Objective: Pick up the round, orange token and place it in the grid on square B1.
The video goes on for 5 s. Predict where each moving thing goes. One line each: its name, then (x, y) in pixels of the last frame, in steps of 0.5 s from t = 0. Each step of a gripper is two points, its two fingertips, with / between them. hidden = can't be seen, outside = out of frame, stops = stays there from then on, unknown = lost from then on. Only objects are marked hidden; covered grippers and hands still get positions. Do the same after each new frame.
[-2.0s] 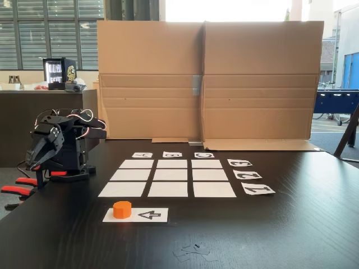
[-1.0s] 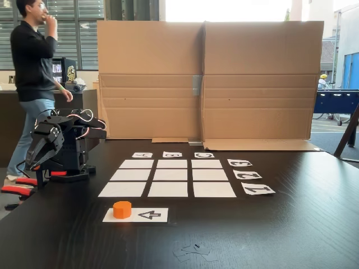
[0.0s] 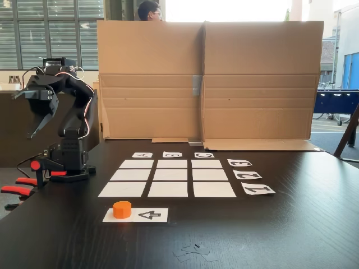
orange token: (122, 210) (122, 210) (122, 210) (122, 210) (122, 210) (122, 210) (122, 210) (122, 210) (119, 210) (117, 208) (138, 165)
black robot gripper: (30, 138)/(13, 98) (47, 144)/(30, 108) (66, 163)/(56, 144) (83, 177)/(81, 167) (100, 187)/(108, 186) (112, 198)/(127, 198) (120, 202)/(141, 201) (121, 205)/(141, 205) (118, 208)/(127, 215) (116, 207)/(125, 213) (133, 164)/(148, 166)

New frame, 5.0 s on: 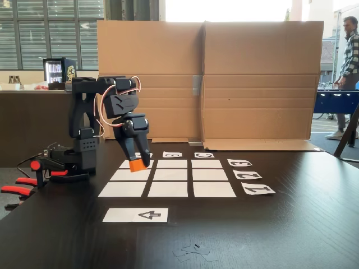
orange token: (138, 165) (161, 138) (162, 158) (164, 177) (164, 182) (168, 187) stops
black robot gripper: (133, 164)/(148, 166) (154, 140)/(171, 136) (155, 159)/(171, 159) (158, 176)/(173, 178) (158, 180)/(173, 184) (162, 185)/(187, 179) (154, 154)/(155, 105) (82, 118)/(73, 69) (34, 125)/(27, 99) (32, 163)/(27, 157) (31, 171)/(27, 169)

